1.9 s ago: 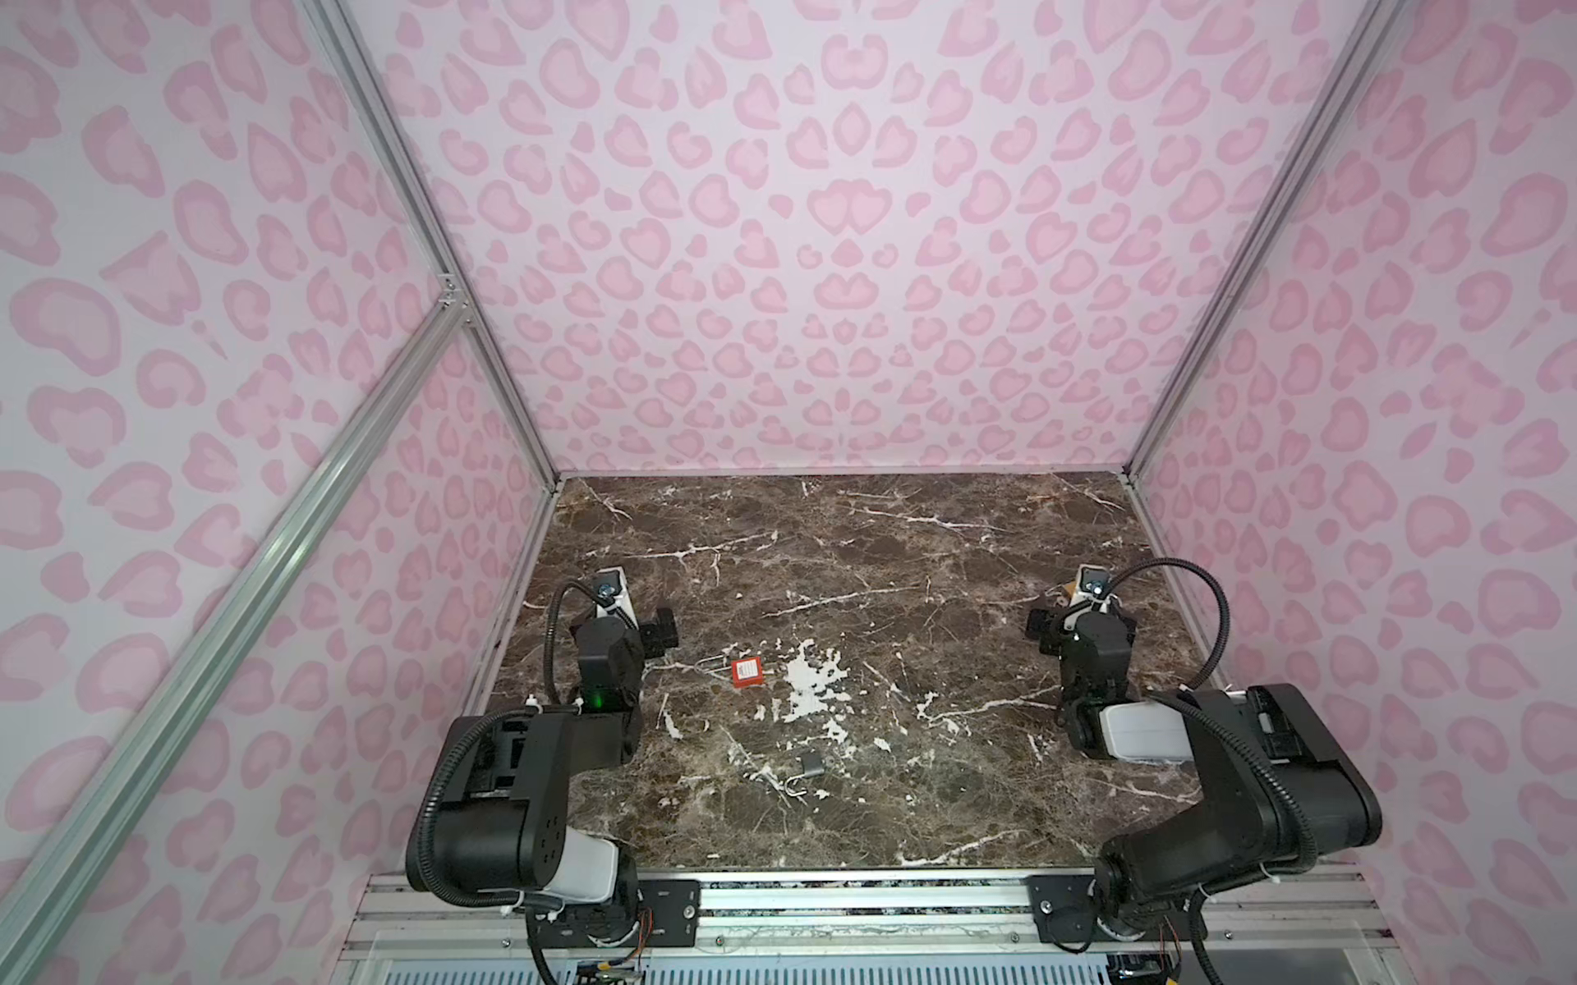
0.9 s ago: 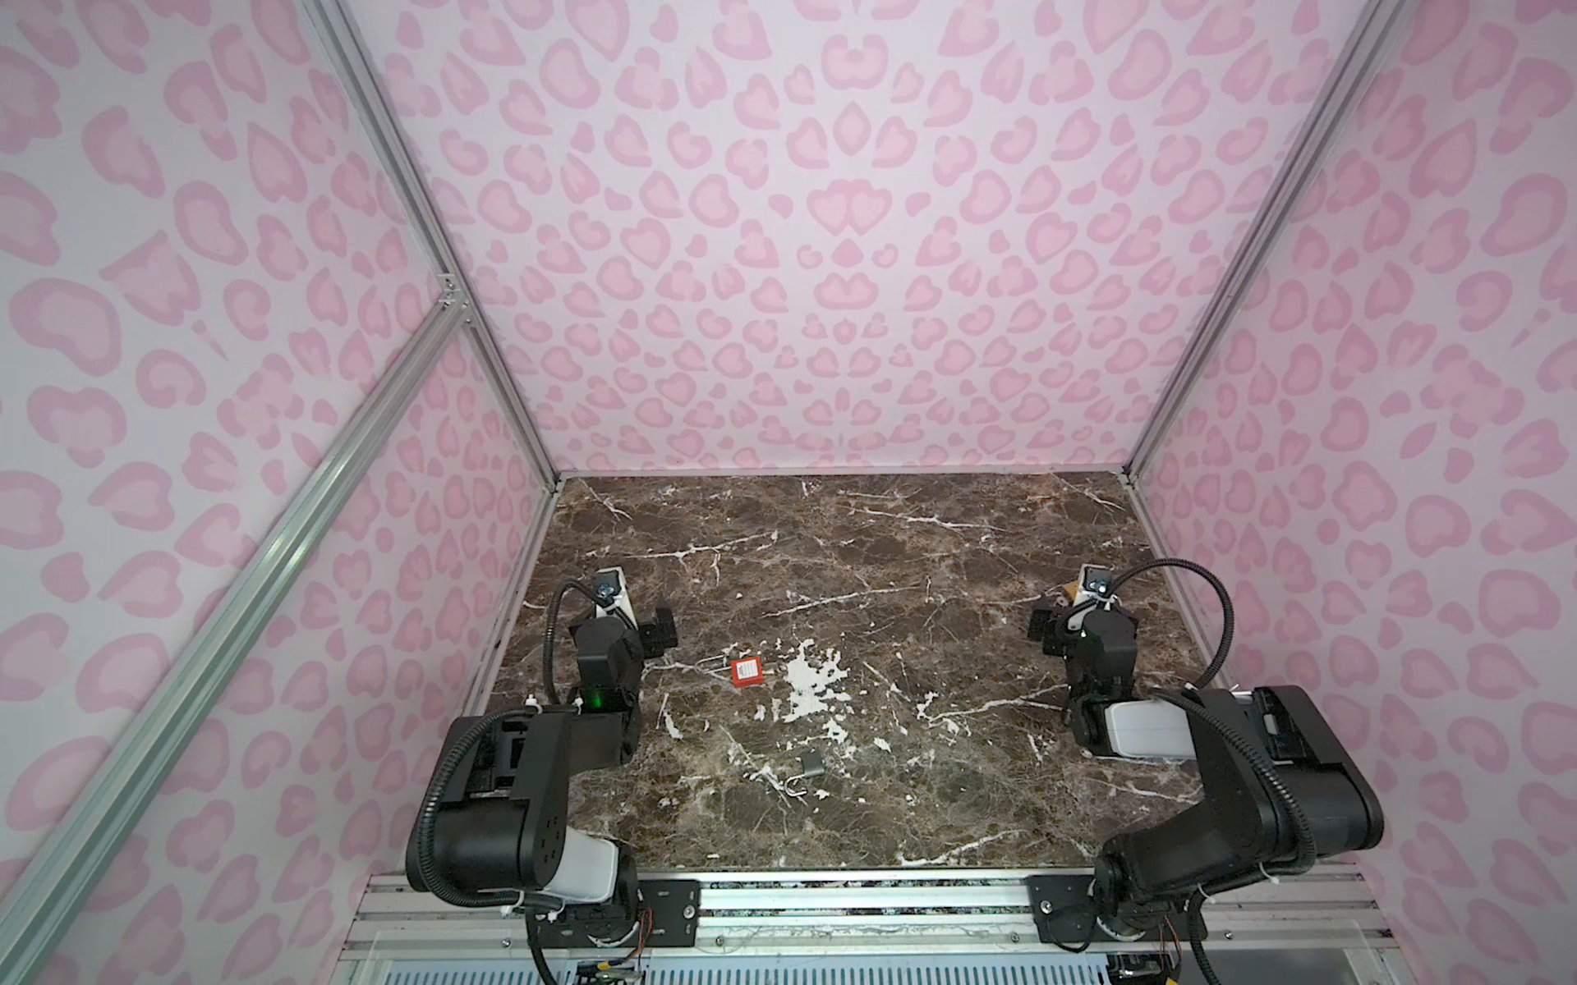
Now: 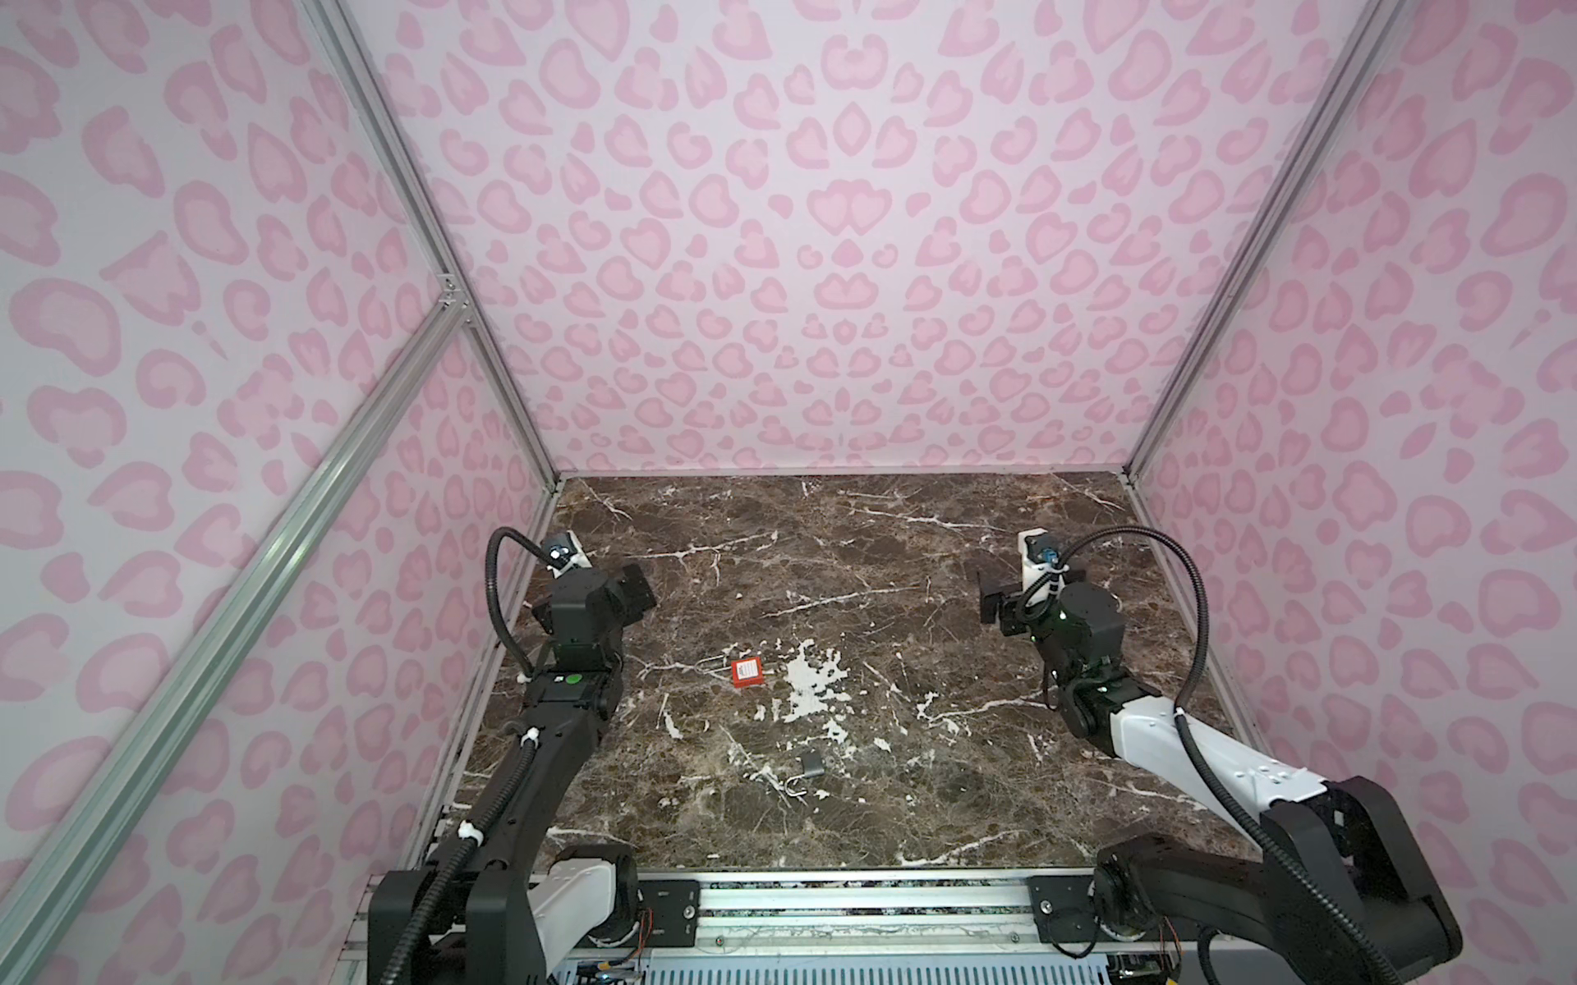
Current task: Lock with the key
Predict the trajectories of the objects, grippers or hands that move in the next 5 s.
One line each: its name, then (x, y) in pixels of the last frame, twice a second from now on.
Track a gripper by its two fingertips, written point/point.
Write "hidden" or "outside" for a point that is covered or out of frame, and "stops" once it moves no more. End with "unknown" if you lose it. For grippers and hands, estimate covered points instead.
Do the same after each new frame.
red padlock: (739, 672) (739, 672) (739, 672) (738, 671) (738, 669) (747, 662) (772, 643) (784, 631) (784, 610) (773, 598) (770, 597)
robot's left gripper: (566, 589)/(628, 564) (634, 650)/(685, 618) (663, 685)/(706, 645) (678, 713)/(715, 671) (679, 718)/(716, 675) (681, 704)/(713, 668) (706, 665)/(736, 633) (739, 626)/(764, 597) (759, 620)/(779, 598) (771, 611)/(781, 600) (774, 606)/(779, 602)
robot's right gripper: (977, 571)/(1040, 556) (798, 670)/(818, 613) (763, 684)/(765, 645) (757, 687)/(756, 650) (752, 686)/(750, 662) (762, 672)/(763, 651) (788, 659)/(791, 637) (798, 647)/(803, 624) (795, 628)/(801, 604) (783, 622)/(789, 598) (780, 625)/(787, 594)

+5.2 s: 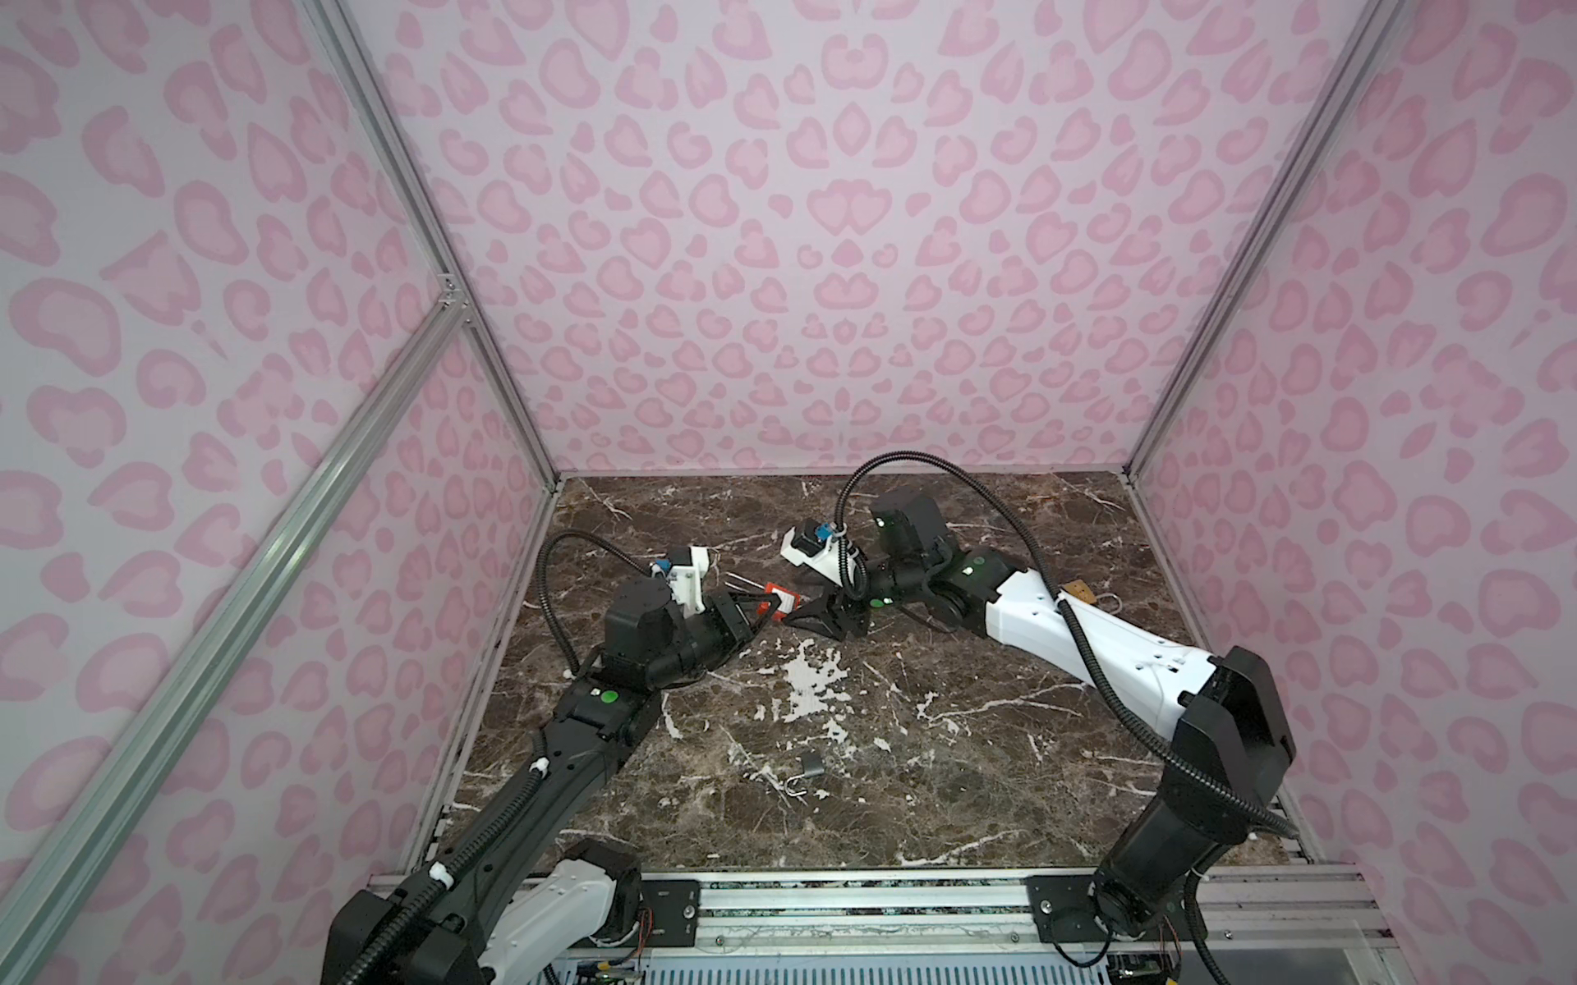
red padlock: (769, 596) (764, 584) (759, 542) (759, 534) (760, 524) (761, 520) (762, 519) (764, 517) (781, 510) (843, 497) (862, 527)
small silver key: hidden (796, 593) (796, 549) (796, 541) (798, 531) (798, 527) (798, 527) hidden hidden hidden hidden
robot's left gripper: (772, 605)/(777, 599) (763, 585)/(768, 579) (761, 547)/(766, 542) (759, 538)/(764, 534) (762, 527)/(765, 524) (763, 521)/(767, 517) (766, 523)/(769, 519) (767, 522)/(770, 519) (767, 529)/(776, 518) (769, 538)/(786, 525) (769, 529)/(790, 517)
robot's right gripper: (784, 621)/(793, 582) (813, 590)/(833, 553) (847, 524)/(869, 511) (854, 497)/(864, 504) (815, 512)/(821, 523) (792, 513)/(793, 521) (785, 513)/(783, 518) (781, 516)/(780, 519) (803, 507)/(802, 510) (863, 499)/(863, 500) (884, 526)/(885, 527)

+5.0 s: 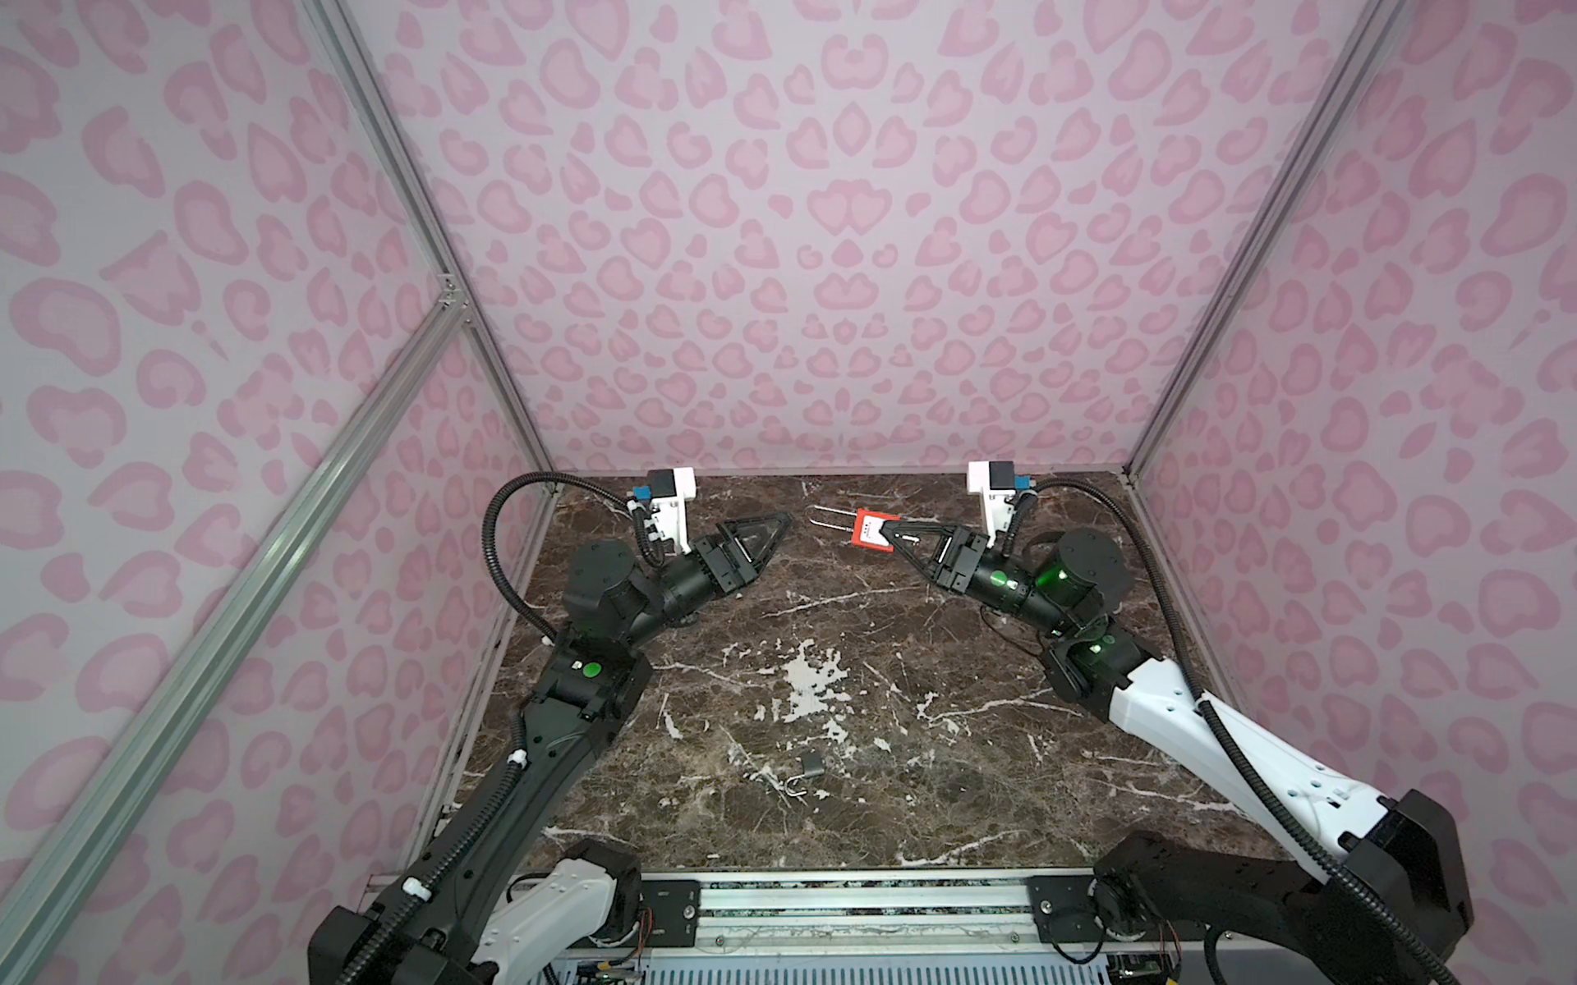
red padlock: (862, 527) (853, 530) (843, 533) (835, 534) (828, 533) (822, 532) stops
robot's left gripper: (769, 529)/(790, 517) (783, 522)/(803, 514) (788, 519)/(794, 518) (791, 522)/(792, 522) (788, 519)/(788, 519) (793, 534)/(805, 531) (812, 537)/(823, 534) stops
robot's right gripper: (884, 526)/(885, 527) (865, 533)/(865, 535) (856, 532)/(857, 534) (854, 533)/(854, 534) (838, 527)/(837, 529) (842, 526)/(841, 528) (838, 528)/(837, 530) (836, 529)/(835, 531) (834, 531)/(833, 533) (832, 529)/(830, 532) (849, 526)/(846, 533)

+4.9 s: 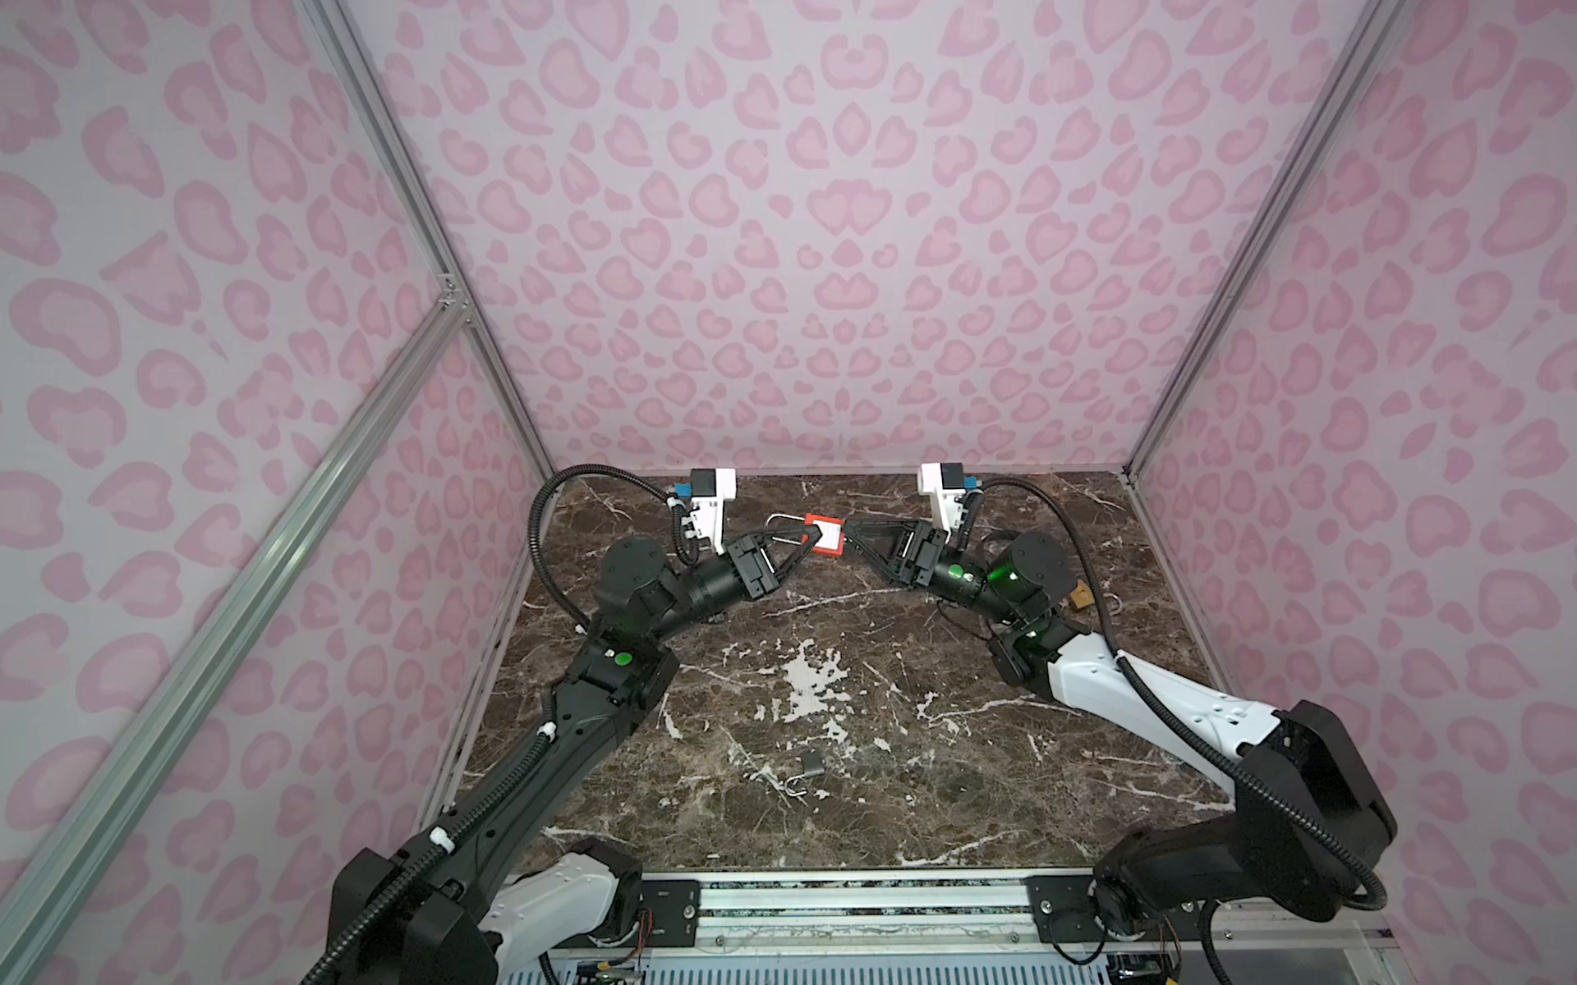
robot's right gripper: (846, 525)/(842, 531) (849, 536)/(846, 543) (845, 545)/(844, 548) (850, 551)/(849, 555) (891, 562)/(892, 555) (875, 542)/(883, 535) (861, 548)/(866, 541) stops

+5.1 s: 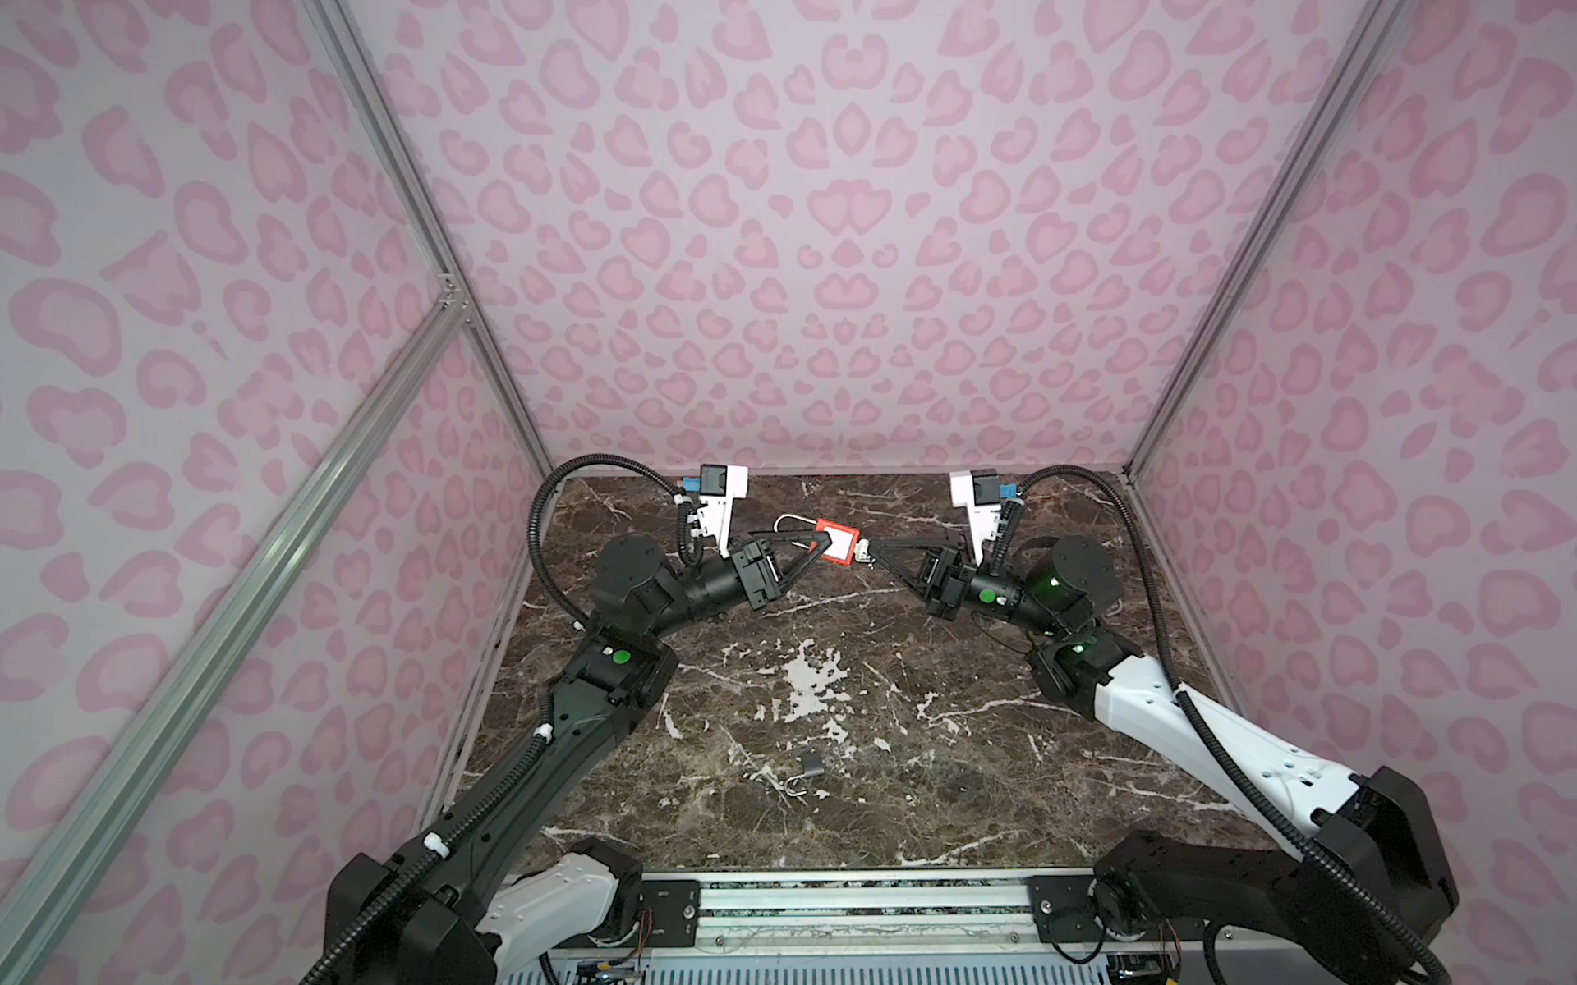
red padlock: (825, 539) (822, 531) (818, 523) (816, 534) (818, 617) (820, 653) stops
small silver key: (862, 552) (876, 548) (889, 545) (903, 545) (920, 558) (926, 567) (926, 571) (927, 575) stops
robot's left gripper: (821, 533)/(825, 535) (825, 527)/(829, 529) (819, 517)/(823, 518) (810, 524)/(815, 523) (818, 627)/(826, 625) (823, 659)/(831, 657) (822, 661)/(839, 656) (813, 650)/(840, 641) (798, 641)/(829, 630) (806, 635)/(837, 623) (820, 632)/(851, 620)
robot's right gripper: (873, 543)/(873, 543) (886, 541)/(887, 540) (901, 538)/(901, 538) (927, 541)/(928, 541) (944, 560)/(945, 560) (942, 567)/(943, 566) (941, 570)/(942, 570) (943, 576)/(943, 576) stops

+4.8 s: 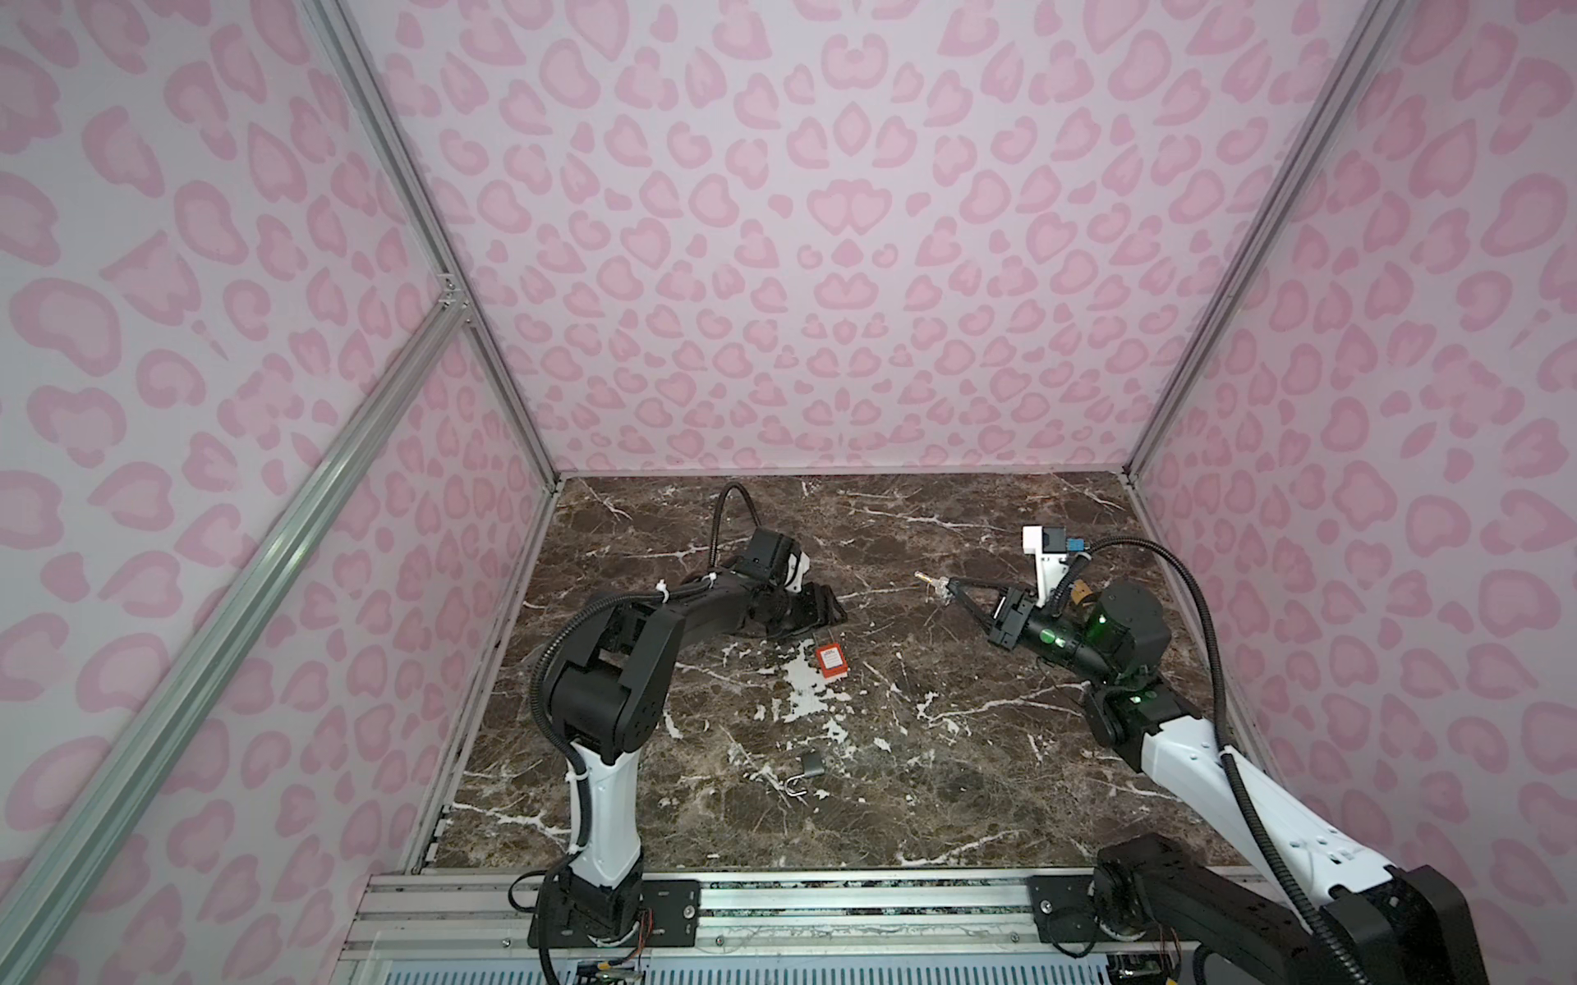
robot's left gripper: (816, 631)/(846, 620) (825, 632)/(855, 620) (827, 632)/(857, 620) (822, 624)/(853, 613) (785, 634)/(818, 621) (772, 667)/(805, 653) (772, 665)/(806, 651) (774, 667)/(807, 651) (777, 659)/(809, 643) (778, 654)/(810, 637) (785, 648)/(817, 631)
robot's right gripper: (950, 582)/(950, 582) (951, 583)/(951, 583) (951, 584)/(951, 584) (944, 592)/(944, 592) (897, 648)/(898, 648) (882, 657)/(883, 658) (869, 653)/(870, 654) (867, 652)/(869, 653) (865, 657)/(879, 666) (883, 635)/(903, 648) (970, 591)/(998, 604)

